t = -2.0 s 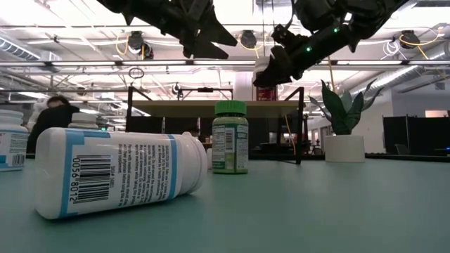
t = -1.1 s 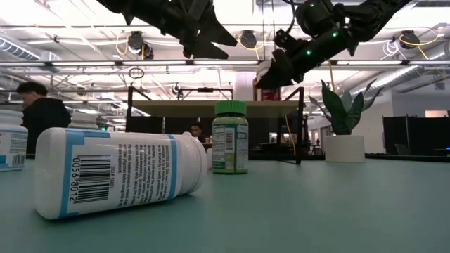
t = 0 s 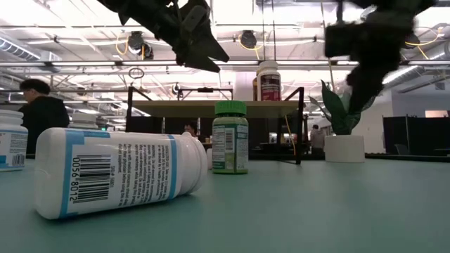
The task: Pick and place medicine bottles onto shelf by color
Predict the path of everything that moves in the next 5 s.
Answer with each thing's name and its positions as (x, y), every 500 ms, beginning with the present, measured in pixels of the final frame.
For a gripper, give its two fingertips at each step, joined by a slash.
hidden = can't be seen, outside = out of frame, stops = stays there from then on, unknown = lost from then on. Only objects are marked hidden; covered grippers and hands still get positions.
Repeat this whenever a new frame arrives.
green caffeine bottle: (230, 137) (230, 137) (230, 137) (230, 137) (233, 126) (249, 70) (265, 11) (268, 11) (266, 8) (264, 5) (263, 12)
robot's left gripper: (220, 70)/(229, 60) (219, 68)/(228, 60) (215, 63)/(225, 56) (214, 66)/(223, 59) (213, 67)/(223, 59) (212, 72)/(218, 65) (250, 49)/(237, 30) (262, 27)/outside (268, 39)/(250, 11) (273, 21)/outside (273, 34)/(268, 18)
robot's right gripper: (355, 101)/(351, 112) (294, 46)/(289, 61) (245, 75)/(242, 89) (227, 99)/(222, 114) (227, 108)/(223, 118) (253, 37)/(242, 52) outside outside outside outside outside

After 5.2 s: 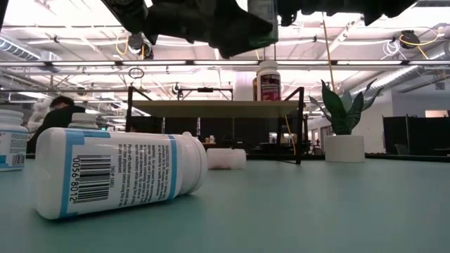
green caffeine bottle: (262, 14) (262, 35) (249, 40) (247, 42) (246, 38) (239, 20) (241, 4) (261, 9) (258, 6) (255, 5) (267, 10)
robot's left gripper: (269, 44)/(271, 31) (257, 58)/(269, 50) (252, 53)/(268, 44) (243, 60)/(258, 57) (244, 60)/(257, 57) (252, 22)/(248, 6) (255, 11)/outside (272, 29)/(241, 7) (266, 22)/(232, 1) (266, 23)/(232, 2) (281, 34)/(252, 13)
robot's right gripper: outside (252, 11)/(255, 22) (244, 17)/(250, 31) (244, 21)/(252, 34) (245, 17)/(254, 30) outside outside outside outside outside outside

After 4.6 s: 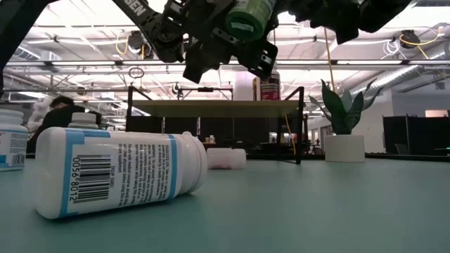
green caffeine bottle: (255, 6) (270, 11) (271, 23) (273, 54) (271, 75) (269, 82) stops
robot's left gripper: (266, 23)/(232, 2) (286, 40)/(257, 16) (265, 74)/(248, 42) (211, 73)/(221, 63) (199, 64)/(209, 53) (199, 63)/(209, 53) (177, 60)/(190, 53) (118, 54)/(139, 55) (84, 78)/(106, 86) (73, 112)/(94, 120) (80, 117)/(96, 120)
robot's right gripper: outside outside outside/(250, 5) (260, 36)/(267, 40) (257, 65)/(264, 68) (258, 66)/(265, 71) (269, 23)/(274, 33) outside outside outside outside

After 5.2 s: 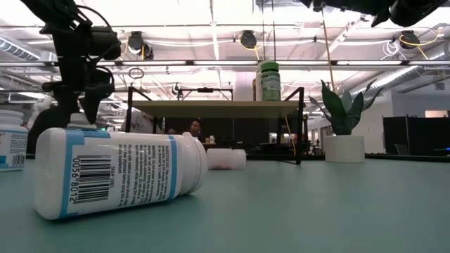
white-capped bottle with fruit label: (82, 140) (86, 127) (120, 56) (174, 17) (198, 19) (203, 15) (208, 8) (216, 15) (223, 3) (226, 0) (221, 0)
robot's left gripper: (78, 122)/(93, 124) (85, 109)/(99, 110) (114, 45)/(126, 38) (167, 10)/outside (194, 14)/outside (202, 1)/outside outside outside (196, 19)/outside (202, 8)/outside (205, 2)/outside
robot's right gripper: outside outside outside outside/(222, 5) outside/(205, 19) outside/(206, 24) (210, 1)/(208, 22) (224, 8)/(217, 27) outside/(217, 13) outside outside

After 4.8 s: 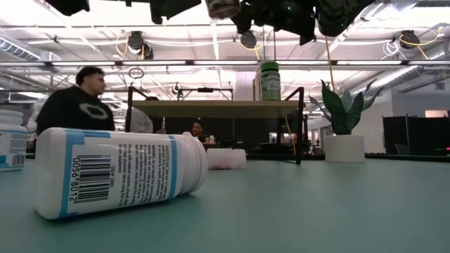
white-capped bottle with fruit label: (222, 0) (219, 0) (219, 0) (220, 0) (218, 1) (216, 12) (214, 25) (212, 36) (210, 46) (210, 51) (211, 49)
robot's left gripper: (202, 2)/outside outside outside outside outside (215, 7)/outside (211, 38)/(220, 31) (209, 48)/(218, 42) (207, 55)/(217, 48) stops
robot's right gripper: outside outside outside outside outside/(213, 9) (226, 1)/(219, 18) (235, 3)/(233, 16) outside/(241, 9) outside/(223, 4) outside/(207, 22) (209, 13)/(211, 30)

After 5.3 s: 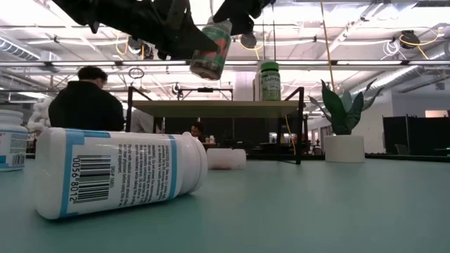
white-capped bottle with fruit label: (211, 49) (214, 45) (227, 41) (229, 74) (235, 86) stops
robot's left gripper: (210, 55)/(218, 48) (208, 58)/(218, 47) (198, 56)/(212, 47) (199, 57)/(212, 49) (200, 59)/(212, 51) (200, 58)/(212, 50) (200, 59)/(212, 50) (172, 54)/(183, 49) (128, 60)/(140, 51) (149, 78)/(155, 72) (69, 103)/(63, 93)
robot's right gripper: (214, 20)/(216, 36) (215, 23)/(216, 35) (231, 16)/(235, 22) (229, 61)/(233, 65) (233, 74)/(236, 77) (232, 76)/(235, 80) (231, 76)/(235, 79) (235, 37)/(240, 45) (231, 18)/(231, 30) (265, 27)/(259, 39) (262, 34)/(255, 46)

